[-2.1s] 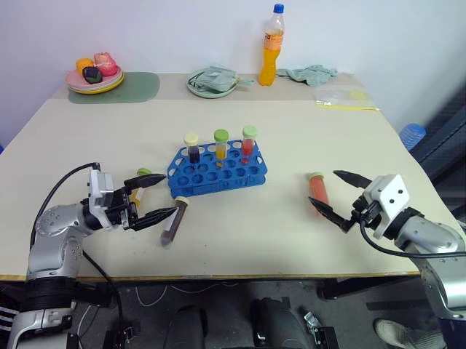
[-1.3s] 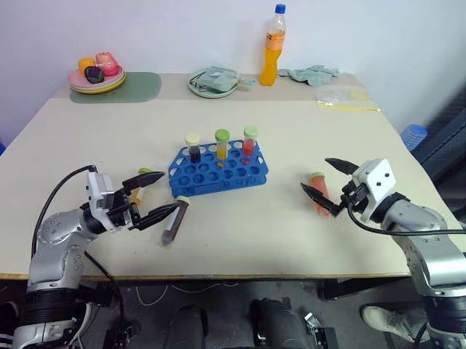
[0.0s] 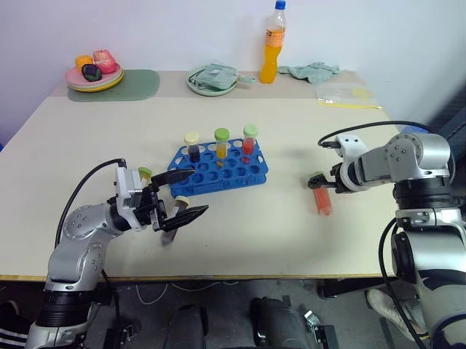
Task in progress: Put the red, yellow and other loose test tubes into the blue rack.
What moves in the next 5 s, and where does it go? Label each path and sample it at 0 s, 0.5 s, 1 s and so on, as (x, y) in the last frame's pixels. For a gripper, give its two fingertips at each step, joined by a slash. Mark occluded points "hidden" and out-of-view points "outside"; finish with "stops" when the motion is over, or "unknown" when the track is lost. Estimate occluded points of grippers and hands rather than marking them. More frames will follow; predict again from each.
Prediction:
red test tube with pale green cap: (320, 193) (312, 175) (299, 152) (275, 145) (251, 150) (247, 152) (251, 163) (250, 163) (252, 163) stops
left gripper: (196, 171)/(209, 207) (192, 168)/(207, 203) (188, 164)/(203, 198) (180, 164)/(194, 197) (170, 167)/(183, 199) (168, 167)/(181, 200) (167, 167)/(181, 201) (133, 160)/(153, 185) (135, 168)/(150, 185) (140, 179)/(147, 188) (143, 183)/(147, 188)
right gripper: (310, 180)/(308, 185) (306, 164)/(297, 169) (306, 144)/(289, 146) (283, 136)/(266, 140) (259, 140)/(244, 145) (254, 142)/(238, 147) (267, 140)/(239, 155) (273, 137)/(254, 172) (256, 143)/(236, 179) (245, 155)/(227, 192) (241, 159)/(223, 195)

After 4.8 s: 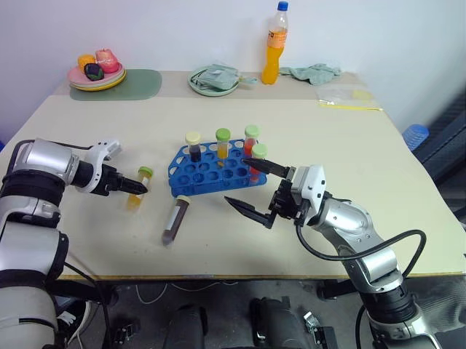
yellow test tube with green cap: (139, 189) (136, 185) (133, 135) (189, 139) (225, 149) (232, 155) (235, 157) (235, 158) (234, 159) (229, 161) (227, 167)
left gripper: (144, 186)/(148, 191) (142, 179)/(145, 184) (128, 130)/(143, 134) (183, 132)/(198, 141) (219, 142)/(233, 151) (227, 149)/(241, 158) (230, 150)/(243, 159) (230, 151)/(244, 159) (229, 153)/(242, 161) (223, 151)/(240, 163) (197, 145)/(220, 167)
right gripper: (241, 160)/(224, 196) (242, 158)/(223, 193) (249, 153)/(229, 188) (254, 151)/(233, 184) (261, 151)/(240, 181) (266, 153)/(244, 183) (268, 153)/(246, 183) (269, 152)/(246, 182) stops

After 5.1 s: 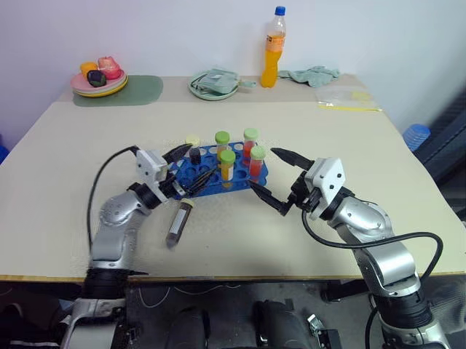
dark brown test tube with cream cap: (179, 223) (179, 223) (178, 222) (180, 221) (179, 209) (170, 178) (176, 157) (189, 154) (193, 161) stops
left gripper: (192, 144)/(216, 168) (192, 166)/(210, 186) (192, 189)/(204, 204) (195, 209)/(202, 219) (183, 199)/(188, 205) (172, 172)/(177, 177) (171, 148)/(184, 155) (183, 146)/(197, 151) (181, 149)/(201, 157) (164, 149)/(188, 164) (139, 160)/(156, 186)
right gripper: (270, 149)/(248, 181) (267, 150)/(245, 182) (264, 151)/(243, 184) (262, 151)/(242, 184) (264, 151)/(241, 182) (264, 148)/(242, 180) (267, 159)/(248, 191) (269, 162)/(251, 194) (272, 159)/(253, 191) (277, 158)/(258, 191) (290, 163)/(272, 194)

